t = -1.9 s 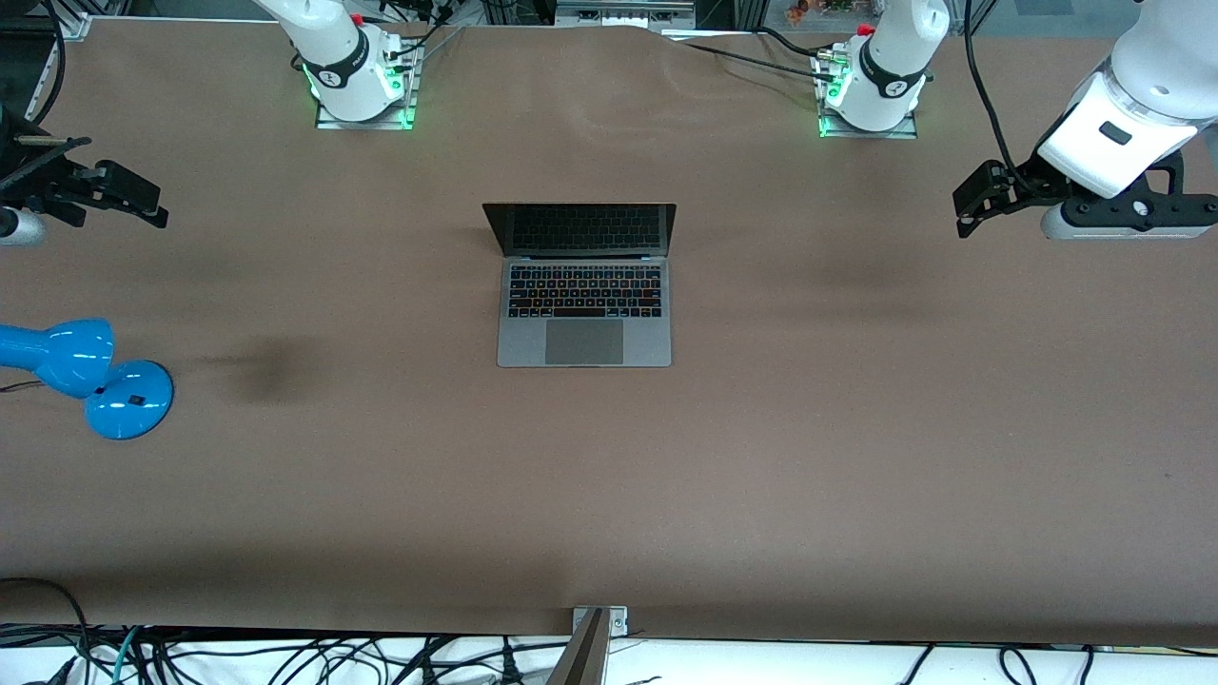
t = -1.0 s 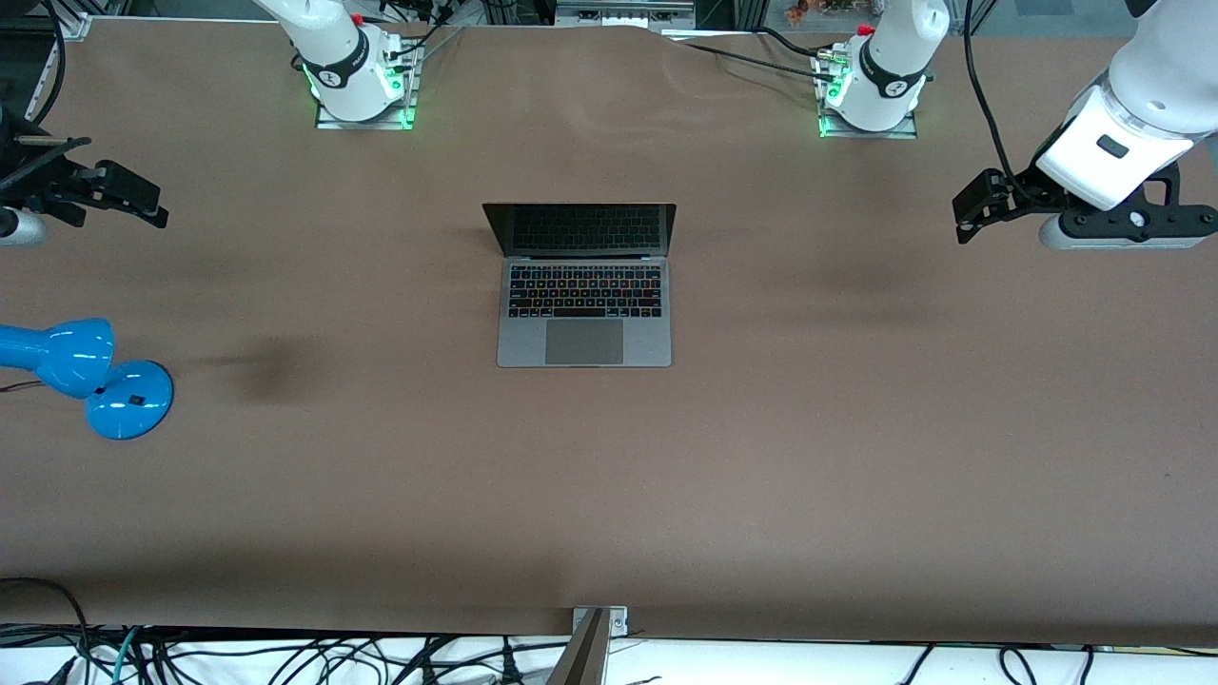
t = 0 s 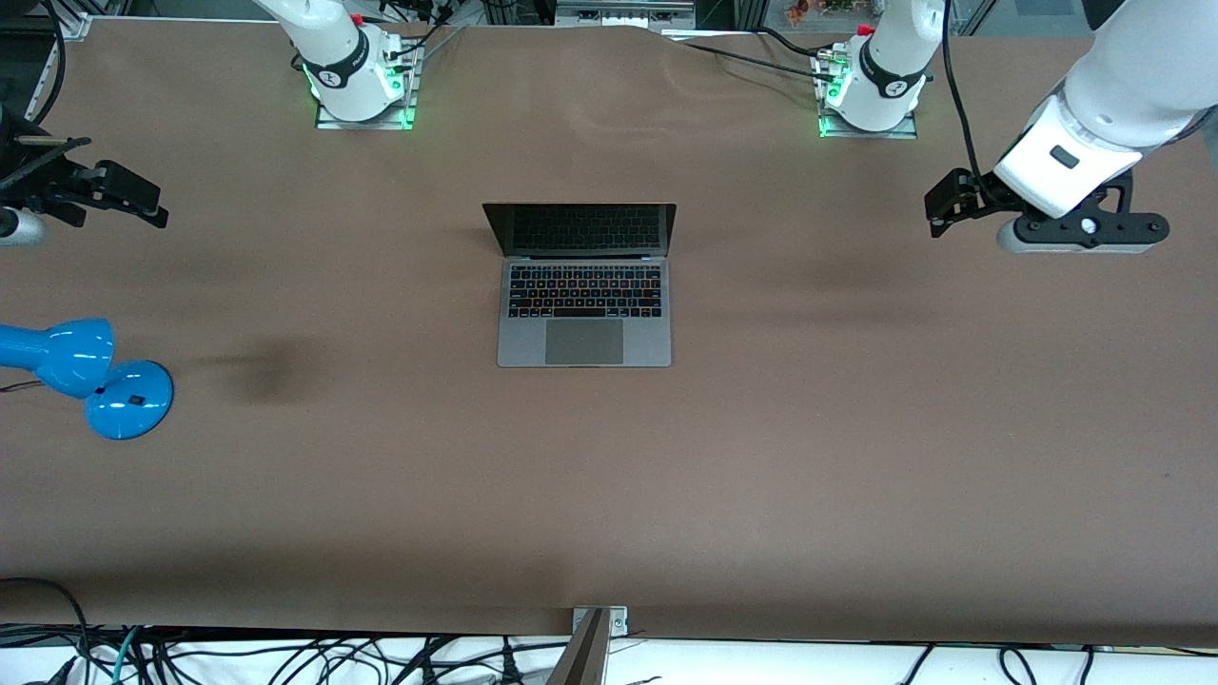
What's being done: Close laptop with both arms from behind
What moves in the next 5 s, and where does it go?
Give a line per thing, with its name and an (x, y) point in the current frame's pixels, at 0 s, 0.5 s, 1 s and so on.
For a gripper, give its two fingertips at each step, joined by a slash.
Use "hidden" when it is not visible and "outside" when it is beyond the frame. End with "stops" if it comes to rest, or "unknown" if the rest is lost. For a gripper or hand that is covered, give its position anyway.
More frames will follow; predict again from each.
robot's left gripper: (935, 230)/(1014, 230) (927, 231)/(1006, 232) (889, 214)/(963, 216) (789, 181)/(862, 177) (697, 156)/(763, 147) (655, 156)/(711, 148) (634, 157)/(688, 151) (637, 157)/(661, 154) (644, 169)/(645, 169) (644, 197)/(644, 197) (650, 230)/(650, 229)
robot's right gripper: (86, 220)/(162, 222) (86, 220)/(162, 222) (86, 220)/(162, 222) (87, 221)/(163, 222) (175, 213)/(243, 205) (325, 190)/(392, 179) (426, 189)/(479, 175) (488, 178)/(495, 176) (500, 197)/(501, 197) (506, 216)/(506, 216) (510, 235)/(511, 235)

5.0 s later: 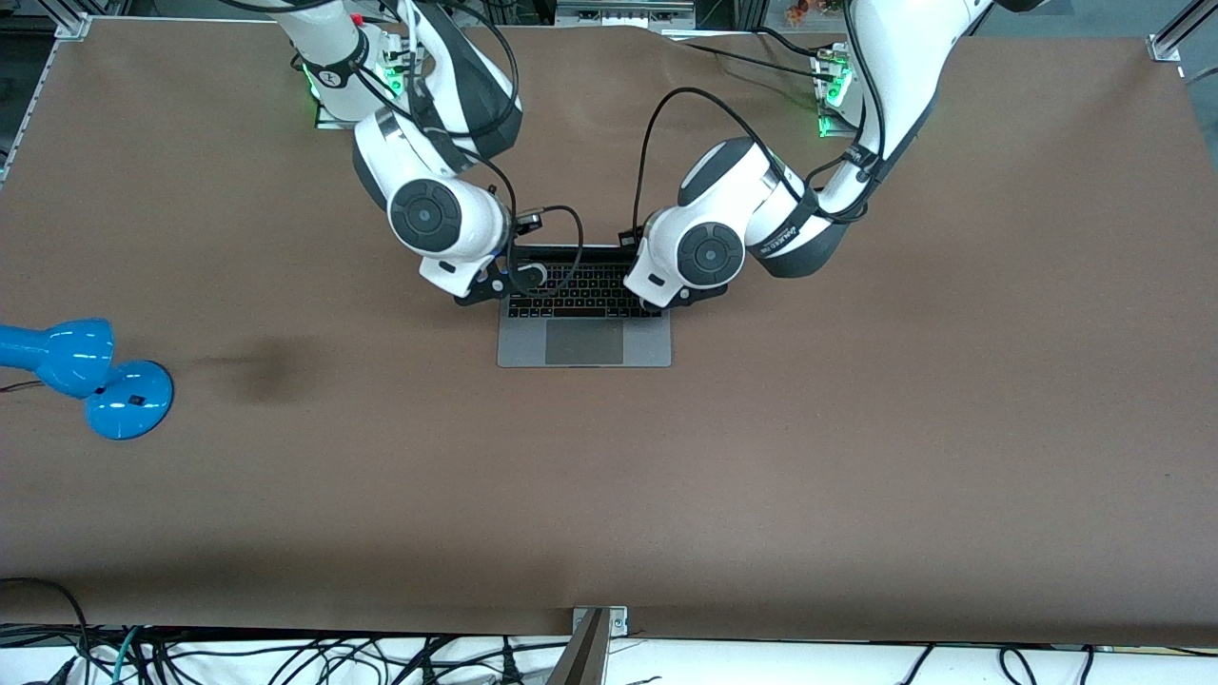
robot's left gripper: (649, 228)/(650, 228) (650, 255)/(650, 255) (653, 275)/(653, 275) (653, 286)/(653, 286) (656, 302)/(657, 302) (658, 315)/(658, 315) (657, 317)/(659, 317) (663, 320)/(691, 310) (698, 280)/(757, 264) (817, 250)/(886, 243) (938, 230)/(1012, 235)
robot's right gripper: (510, 234)/(510, 234) (510, 260)/(510, 260) (513, 287)/(514, 287) (520, 312)/(521, 312) (518, 328)/(519, 328) (523, 340)/(523, 340) (513, 357)/(520, 355) (479, 359)/(519, 349) (354, 336)/(414, 333) (257, 316)/(320, 317) (130, 288)/(195, 292)

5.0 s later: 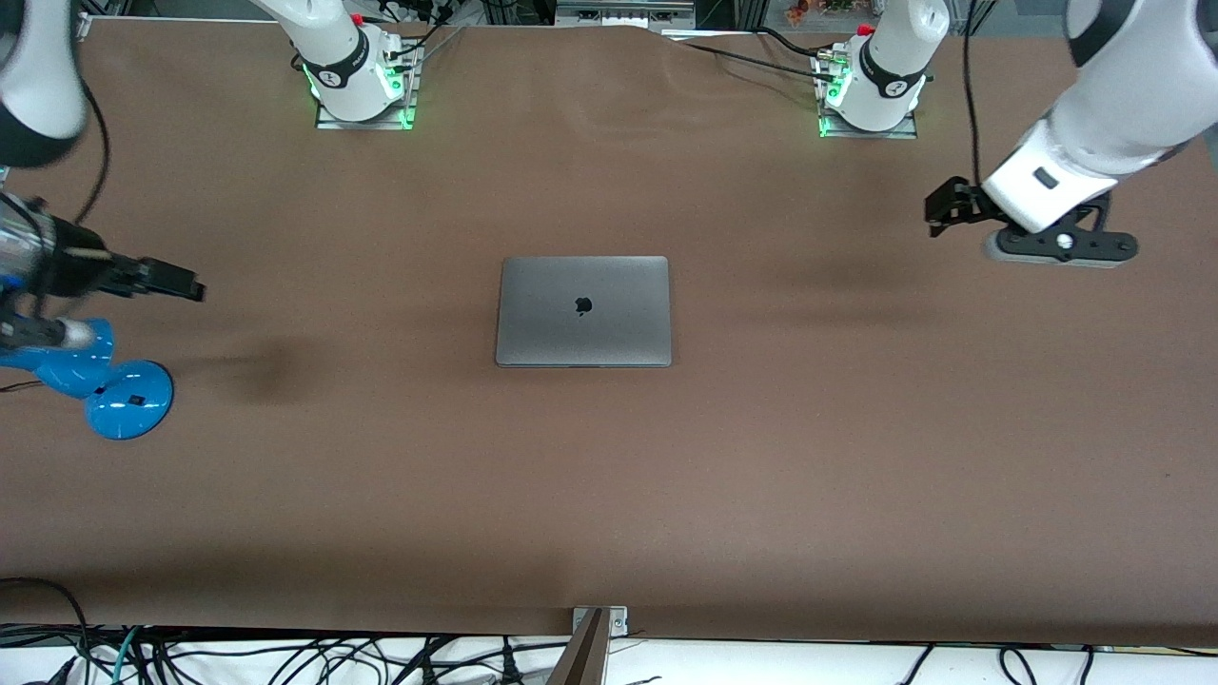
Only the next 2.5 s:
robot's left gripper: (935, 230)/(1009, 235) (997, 236)/(1073, 245) (980, 227)/(1059, 233) (965, 216)/(1045, 217) (981, 220)/(1060, 218) (984, 221)/(1063, 220)
robot's right gripper: (134, 290)/(199, 294) (66, 207)/(142, 209) (82, 208)/(156, 214) stops

